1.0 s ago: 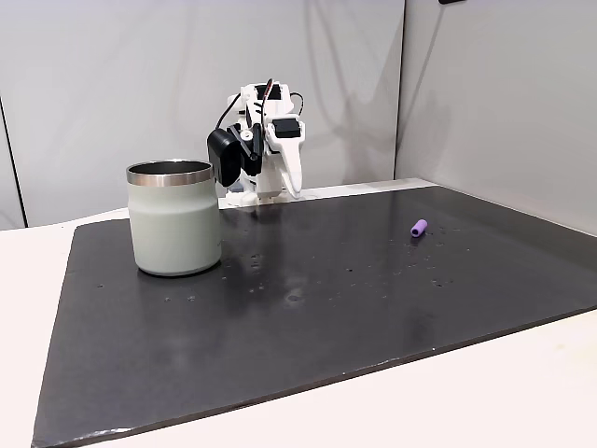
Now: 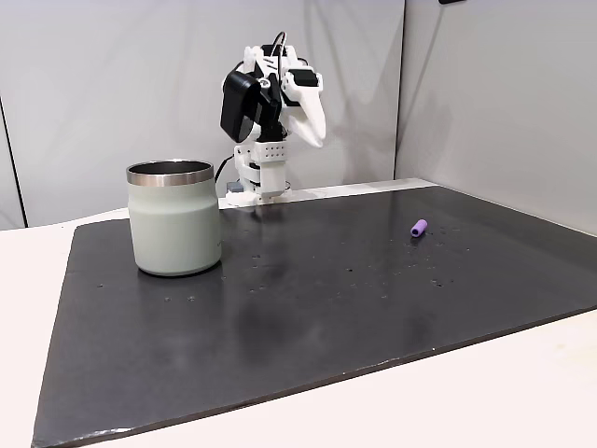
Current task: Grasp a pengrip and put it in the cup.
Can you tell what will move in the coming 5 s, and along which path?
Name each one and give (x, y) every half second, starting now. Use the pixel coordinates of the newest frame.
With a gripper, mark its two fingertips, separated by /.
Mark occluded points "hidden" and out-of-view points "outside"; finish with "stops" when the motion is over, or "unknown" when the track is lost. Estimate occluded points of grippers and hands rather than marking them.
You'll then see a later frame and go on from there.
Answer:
purple pen grip: (419, 228) (419, 228) (419, 228) (419, 228) (419, 228) (414, 225) (410, 189) (350, 122) (229, 87) (166, 100) (170, 141)
white robot gripper: (318, 147)/(322, 142) (386, 153)/(392, 147) (415, 185)/(423, 182) (409, 212)/(430, 216) (408, 222)/(432, 230) (408, 225)/(423, 231) (407, 189)/(420, 193) (353, 121)/(363, 124) (238, 86)/(239, 88) (176, 99)/(174, 102) (180, 141)/(179, 146)

